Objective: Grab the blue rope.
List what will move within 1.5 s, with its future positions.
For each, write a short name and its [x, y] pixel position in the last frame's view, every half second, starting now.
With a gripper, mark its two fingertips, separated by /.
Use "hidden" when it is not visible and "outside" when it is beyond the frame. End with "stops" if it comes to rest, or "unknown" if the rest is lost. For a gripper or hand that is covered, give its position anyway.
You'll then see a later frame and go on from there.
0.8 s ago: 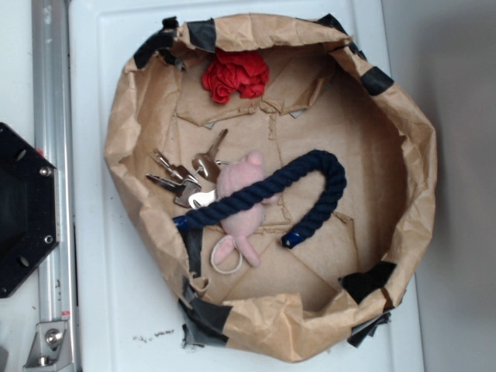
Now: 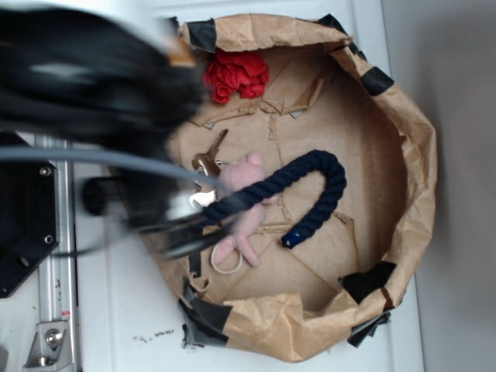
dark blue rope: [277, 186] [278, 188] [284, 197] [276, 194]
black robot gripper: [184, 62]/[163, 159] [331, 99]/[317, 172] [339, 151]/[330, 177] [329, 149]/[321, 174]

